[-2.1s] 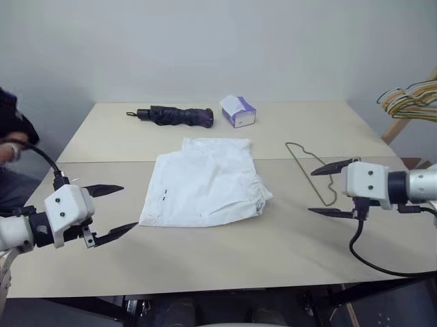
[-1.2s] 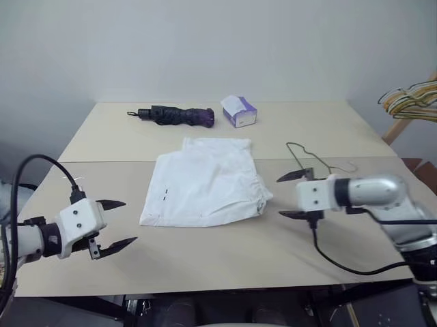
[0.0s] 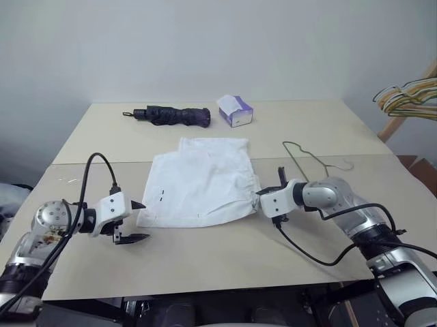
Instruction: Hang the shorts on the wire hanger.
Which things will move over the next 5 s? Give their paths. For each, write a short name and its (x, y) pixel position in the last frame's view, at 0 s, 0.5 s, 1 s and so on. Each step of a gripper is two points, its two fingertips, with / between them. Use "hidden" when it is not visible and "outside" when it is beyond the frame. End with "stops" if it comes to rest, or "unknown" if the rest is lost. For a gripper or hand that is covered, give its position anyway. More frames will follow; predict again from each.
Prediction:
white shorts: (201, 185) (203, 185) (198, 193) (203, 187) (200, 159) (196, 186) (195, 206) (195, 215) (195, 215) (191, 215) (189, 215)
green wire hanger: (315, 170) (315, 170) (315, 170) (315, 170) (312, 169) (307, 168) (305, 167) (305, 167) (305, 167) (305, 162) (305, 158)
left gripper: (146, 207)/(150, 235) (153, 214)/(154, 223) (125, 233)/(126, 238) (149, 145)/(150, 149) (132, 146)/(134, 149) (124, 224)/(126, 228) (121, 267)/(122, 277) (128, 219)/(128, 260) (180, 166)/(190, 200) (187, 153)/(201, 185) (188, 158)/(202, 189)
right gripper: (255, 193)/(258, 200) (255, 194)/(258, 201) (262, 211)/(264, 216) (264, 162)/(265, 166) (262, 140)/(263, 145) (262, 191)/(265, 197) (268, 220)/(271, 230) (281, 191)/(287, 225) (305, 165)/(300, 168) (303, 168)/(294, 174) (302, 174)/(290, 182)

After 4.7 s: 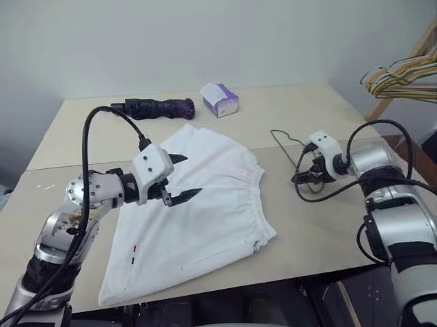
green wire hanger: (305, 158) (305, 158) (301, 158) (285, 146) (248, 118) (210, 89) (211, 95) (212, 102) (196, 81) (192, 70) (197, 75)
left gripper: (188, 158)/(203, 189) (187, 158)/(202, 189) (187, 157)/(202, 188) (188, 145)/(203, 170) (190, 118)/(202, 130) (192, 92)/(202, 89) (195, 98)/(202, 97) (196, 104)/(200, 104) (164, 86)/(168, 86) (151, 75)/(156, 77) (160, 79)/(164, 81)
right gripper: (300, 172)/(290, 180) (303, 175)/(290, 183) (303, 177)/(298, 181) (292, 173)/(290, 176) (265, 162)/(263, 165) (238, 152)/(236, 154) (239, 150)/(233, 159) (242, 148)/(229, 166) (256, 157)/(247, 174) (239, 164)/(237, 179) (227, 160)/(224, 176)

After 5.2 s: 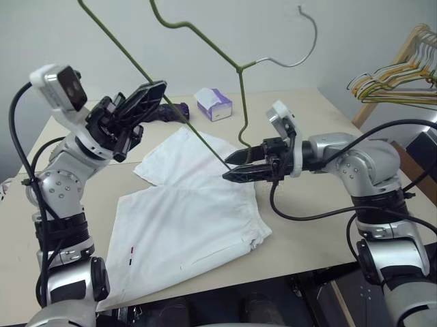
white shorts: (189, 215) (189, 215) (189, 215) (189, 215) (189, 215) (189, 215) (189, 214) (190, 214) (189, 212) (182, 215) (179, 220)
green wire hanger: (199, 77) (201, 78) (241, 102) (295, 189) (310, 215) (305, 213) (292, 208) (279, 197) (265, 176) (238, 161) (215, 163)
left gripper: (163, 81)/(167, 82) (161, 80)/(165, 82) (178, 110)/(186, 125) (183, 155)/(194, 181) (184, 167)/(195, 196) (184, 170)/(194, 198) (185, 169)/(195, 198) (186, 169)/(197, 197) (185, 158)/(196, 188) (170, 113)/(182, 149) (180, 136)/(172, 171)
right gripper: (224, 161)/(222, 176) (223, 168)/(222, 171) (248, 178)/(247, 181) (305, 240)/(303, 242) (321, 259)/(320, 261) (317, 258)/(315, 260) (308, 253)/(306, 256) (295, 239)/(294, 242) (284, 218)/(283, 221) (272, 194)/(270, 197) (253, 187)/(252, 191)

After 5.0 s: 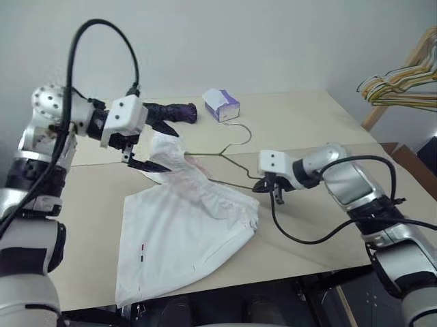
white shorts: (179, 220) (176, 220) (175, 220) (171, 215) (171, 213) (171, 211) (195, 211) (203, 208) (217, 192) (220, 189) (221, 189)
green wire hanger: (215, 163) (212, 163) (212, 163) (203, 148) (203, 140) (203, 138) (199, 146) (199, 156) (206, 144) (209, 144) (210, 144)
left gripper: (180, 136)/(172, 171) (180, 151)/(177, 172) (176, 151)/(182, 163) (170, 140)/(175, 150) (168, 134)/(175, 144) (167, 131)/(173, 141) (160, 139)/(168, 150) (158, 146)/(165, 157) (167, 136)/(174, 146) (171, 136)/(178, 146) (171, 137)/(179, 148)
right gripper: (253, 187)/(252, 191) (252, 187)/(251, 191) (251, 186)/(249, 189) (287, 148)/(274, 170) (248, 191)/(232, 202) (239, 197)/(234, 200) (258, 180)/(255, 182) (265, 169)/(262, 172) (257, 146)/(255, 150) (247, 145)/(245, 149) (253, 138)/(244, 166)

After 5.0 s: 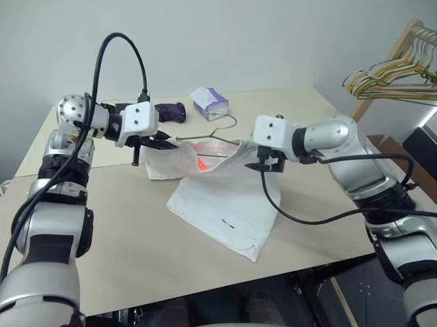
white shorts: (221, 189) (221, 189) (223, 191) (234, 187) (283, 179) (372, 177) (417, 187) (419, 192) (417, 197) (417, 201) (417, 201)
green wire hanger: (210, 144) (210, 145) (211, 144) (235, 137) (322, 133) (436, 131) hidden hidden hidden hidden hidden
left gripper: (171, 137)/(179, 148) (172, 138)/(180, 148) (171, 136)/(180, 146) (178, 118)/(184, 149) (175, 114)/(191, 145) (188, 126)/(203, 152) (190, 121)/(206, 150) (190, 113)/(206, 145) (188, 112)/(204, 146) stops
right gripper: (253, 138)/(244, 166) (249, 140)/(240, 168) (249, 147)/(241, 157) (267, 150)/(261, 157) (335, 158)/(330, 162) (428, 153)/(424, 156) outside outside outside outside outside

